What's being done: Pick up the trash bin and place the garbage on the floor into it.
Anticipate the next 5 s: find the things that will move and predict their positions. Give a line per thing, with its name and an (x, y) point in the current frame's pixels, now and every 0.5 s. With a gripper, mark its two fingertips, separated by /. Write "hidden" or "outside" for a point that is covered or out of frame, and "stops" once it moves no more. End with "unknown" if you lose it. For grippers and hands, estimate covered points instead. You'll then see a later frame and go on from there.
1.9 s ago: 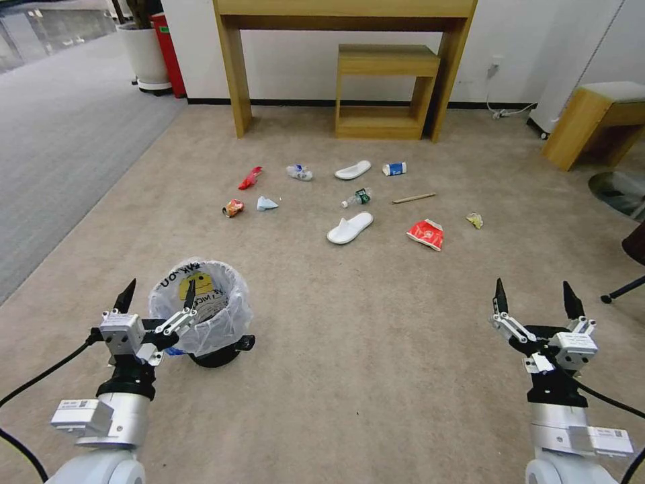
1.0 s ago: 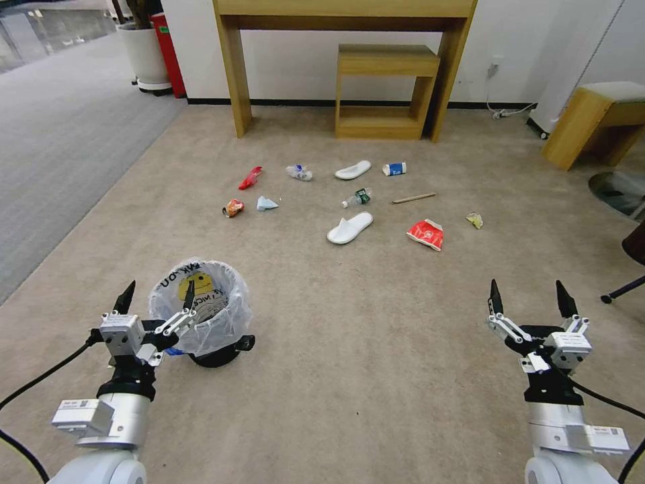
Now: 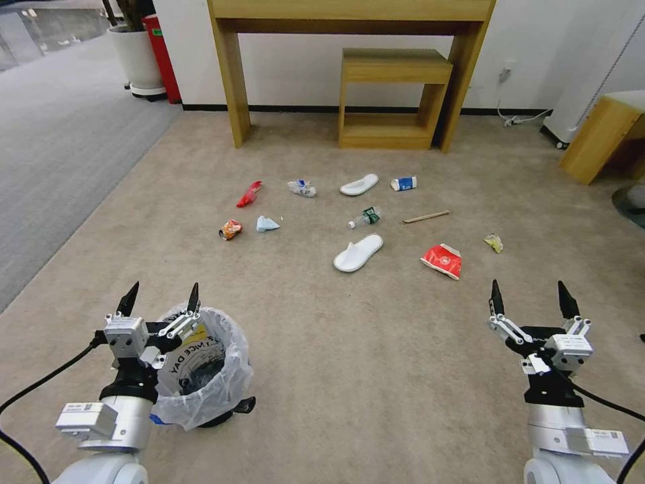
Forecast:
trash bin with plastic liner: (199, 365) (200, 365) (214, 366) (218, 365) (223, 364) (226, 364) (226, 364) (226, 364) (223, 364) (209, 365) (199, 349)
white slipper: (358, 253) (359, 253) (368, 253) (371, 253) (375, 253) stops
crushed orange can: (231, 230) (232, 230) (240, 230) (243, 230) (247, 230) stops
light blue face mask: (266, 224) (267, 224) (275, 224) (279, 224) (282, 224) stops
robot's left gripper: (141, 289)/(200, 289) (141, 288)/(200, 288) (142, 289)/(201, 289) (137, 289)/(196, 288) (138, 331)/(191, 331) (139, 333)/(187, 329) (149, 345)/(194, 337) (163, 347)/(206, 343) (172, 357)/(194, 355) (160, 364)/(165, 363) (151, 341)/(151, 341)
robot's right gripper: (561, 285)/(495, 284) (559, 286)/(494, 284) (560, 286)/(494, 285) (559, 285)/(494, 283) (571, 276)/(504, 274) (559, 281)/(496, 280) (543, 280)/(483, 280) (539, 287)/(480, 287) (541, 289)/(482, 288) (534, 291)/(476, 291) (528, 288)/(471, 291)

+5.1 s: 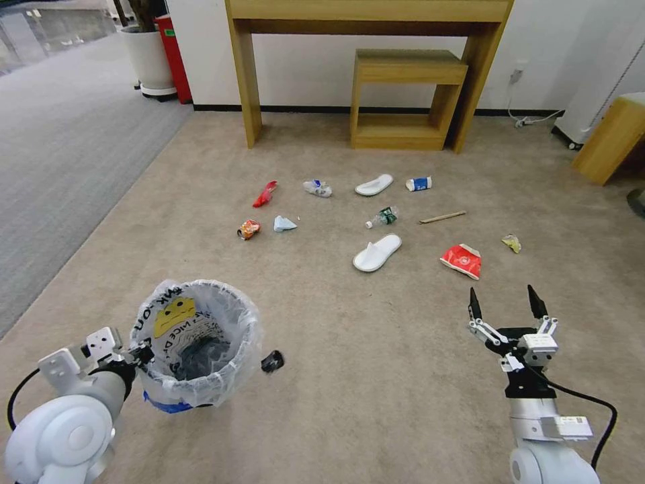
white slipper: (377, 253) (377, 253) (399, 257) (422, 260) (444, 264) (477, 294) (501, 321) (512, 342) (505, 362) (499, 382) (496, 390)
crushed orange can: (249, 230) (249, 230) (268, 233) (288, 236) (307, 239) (325, 265) (336, 288) (338, 306) (324, 321) (311, 337) (305, 344)
light blue face mask: (284, 224) (284, 224) (303, 227) (322, 230) (342, 233) (362, 258) (375, 279) (379, 295) (368, 310) (356, 324) (352, 330)
robot's left gripper: (150, 342)/(150, 342) (135, 346)/(135, 346) (129, 356)/(129, 356) (138, 350)/(139, 350) (140, 349)/(140, 349) (141, 350)/(142, 350) (144, 351)/(145, 351) stops
robot's right gripper: (530, 289)/(472, 292) (545, 296)/(486, 294) (543, 297)/(483, 295) (536, 298)/(477, 296) (535, 297)/(476, 296) (535, 297)/(477, 295) (538, 296)/(480, 294) (535, 296)/(478, 295) (535, 297)/(477, 296) (536, 292)/(479, 293) (543, 300)/(486, 297)

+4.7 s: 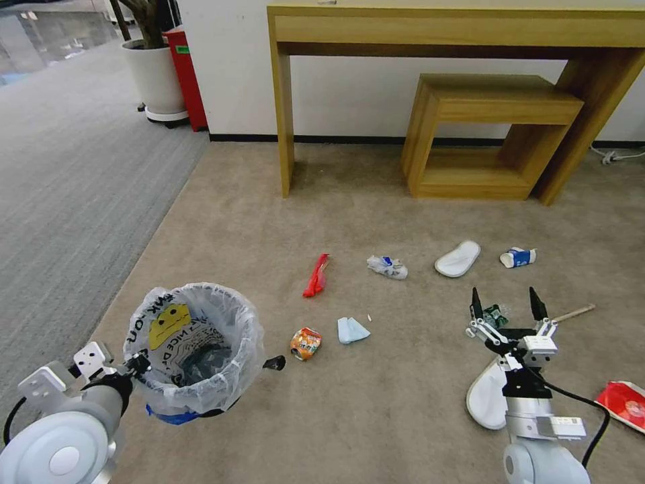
trash bin with plastic liner: (195, 352) (199, 350) (199, 350) (199, 351) (200, 352) (200, 353) (203, 356) (217, 360) (239, 367) (256, 373) (250, 369)
white slipper: (496, 390) (496, 390) (496, 390) (496, 390) (496, 390) (496, 389) (489, 363) (426, 272) (320, 287) (237, 310) (241, 353)
robot's left gripper: (147, 353)/(147, 353) (151, 352)/(151, 352) (152, 350)/(152, 350) (149, 353)/(149, 352) (150, 354)/(151, 354) (151, 355)/(151, 355) (152, 355)/(152, 355) (176, 362)/(176, 361) (207, 372)/(207, 371) stops
robot's right gripper: (531, 291)/(474, 291) (555, 313)/(499, 306) (538, 363)/(493, 346) (534, 391)/(493, 374) (507, 394)/(474, 380) (506, 393)/(493, 388) (502, 382)/(502, 381) (408, 259)/(408, 259) (302, 284)/(302, 284) (247, 314)/(247, 315) (261, 308)/(250, 328)

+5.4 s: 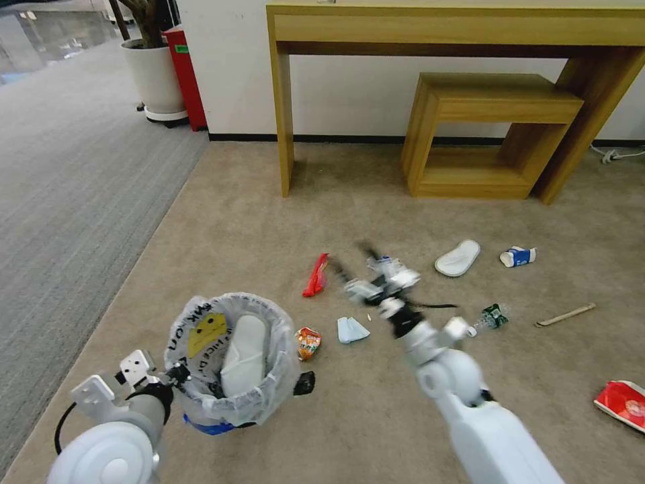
trash bin with plastic liner: (232, 362) (199, 350) (177, 347) (178, 348) (183, 349) (185, 349) (185, 352) (182, 356) (178, 360) stops
white slipper: (245, 358) (214, 346) (193, 343) (194, 344) (199, 345) (203, 345) (202, 348) (198, 352) (195, 356) stops
crushed orange can: (305, 344) (305, 344) (305, 344) (306, 346) (314, 376) (324, 401) stops
light blue face mask: (352, 330) (352, 330) (352, 330) (352, 332) (363, 360) (376, 383) (380, 386) stops
robot's left gripper: (183, 360)/(183, 360) (155, 349)/(155, 349) (125, 350)/(125, 349) (129, 352)/(129, 351) (133, 353)/(133, 353) (137, 352)/(137, 352) (139, 352)/(139, 352) (137, 356)/(138, 356) (126, 363)/(126, 363) (128, 367)/(128, 367) (131, 366)/(131, 366)
robot's right gripper: (378, 241)/(346, 256) (478, 272)/(430, 279) (493, 281)/(443, 284) (491, 281)/(442, 285) (490, 279)/(441, 283) (487, 279)/(438, 282) (470, 293)/(425, 297) (409, 335)/(377, 350) (354, 376)/(332, 406) (328, 390)/(309, 424) (327, 402)/(314, 425)

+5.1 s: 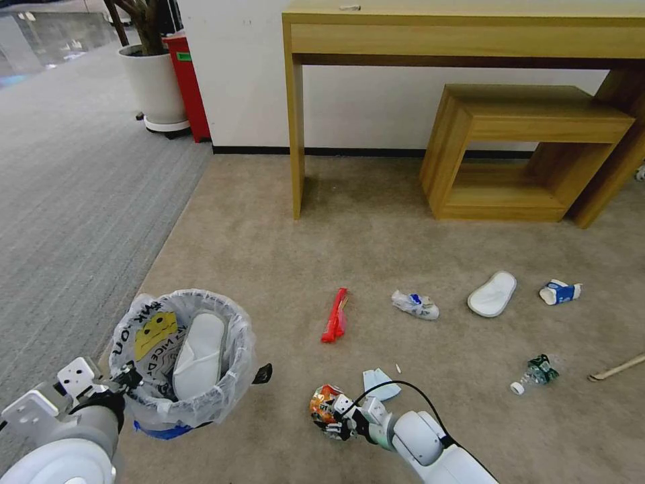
trash bin with plastic liner: (182, 362) (191, 365) (200, 368) (210, 370) (222, 367) (217, 362) (207, 354) (196, 345) (193, 344) (194, 345) (200, 347)
white slipper: (200, 358) (207, 362) (214, 365) (223, 367) (235, 363) (229, 359) (220, 350) (209, 342) (206, 341) (207, 342) (214, 343)
crushed orange can: (328, 404) (315, 371) (303, 338) (282, 317) (237, 354) (231, 392) (222, 382) (211, 374) (208, 373) (209, 374) (216, 376)
robot's left gripper: (132, 365)/(133, 365) (131, 364)/(132, 364) (141, 367)/(142, 367) (169, 373)/(169, 373) (171, 366)/(171, 366) (168, 363)/(168, 363) (152, 352)/(152, 351) (145, 345)/(145, 345) (144, 344)/(144, 343) (140, 347)/(140, 347) (151, 349)/(151, 349)
robot's right gripper: (328, 404)/(317, 424) (328, 411)/(322, 420) (324, 377)/(322, 380) (280, 327)/(278, 334) (237, 347)/(232, 364) (279, 304)/(262, 341) (440, 263)/(397, 271) (499, 277)/(450, 276) (479, 291)/(433, 295) (432, 341)/(396, 350) (410, 380)/(378, 391)

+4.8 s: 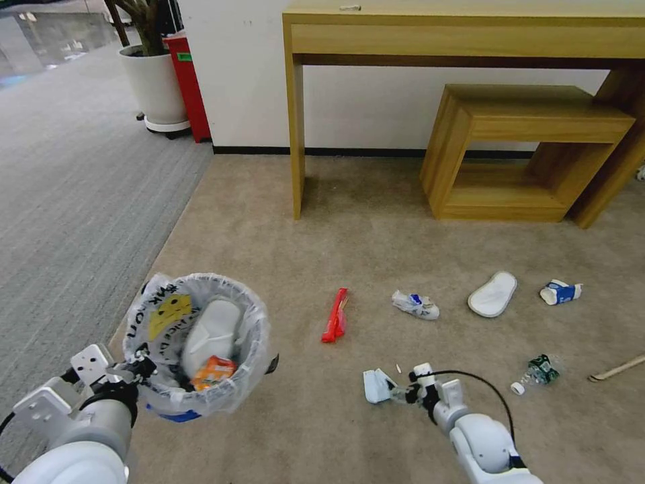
trash bin with plastic liner: (197, 345) (205, 350) (204, 351) (206, 347) (229, 360) (262, 361) (246, 355) (221, 349) (200, 345) (188, 344) (186, 344)
white slipper: (211, 342) (219, 346) (217, 347) (220, 343) (241, 356) (274, 356) (258, 352) (234, 346) (214, 342) (202, 341) (200, 341)
crushed orange can: (214, 374) (220, 379) (219, 380) (222, 375) (243, 388) (275, 389) (260, 384) (237, 376) (217, 372) (205, 370) (203, 369)
light blue face mask: (380, 386) (380, 386) (380, 384) (384, 353) (326, 278) (276, 319) (247, 351) (214, 367) (193, 364) (180, 363) (177, 363)
robot's left gripper: (146, 347)/(146, 347) (154, 352)/(154, 351) (153, 353)/(153, 352) (155, 348)/(155, 348) (182, 360)/(182, 360) (215, 359)/(215, 359) (210, 356)/(211, 356) (166, 349)/(167, 349) (141, 346)/(141, 346) (136, 347)/(137, 347) (136, 345)/(136, 345)
robot's right gripper: (421, 369)/(388, 380) (399, 384)/(372, 394) (391, 382)/(381, 386) (386, 352)/(386, 352) (340, 278)/(340, 278) (289, 316)/(289, 316) (308, 312)/(298, 327) (470, 255)/(427, 260) (560, 263)/(504, 262) (556, 262)/(501, 261) (545, 265)/(492, 264)

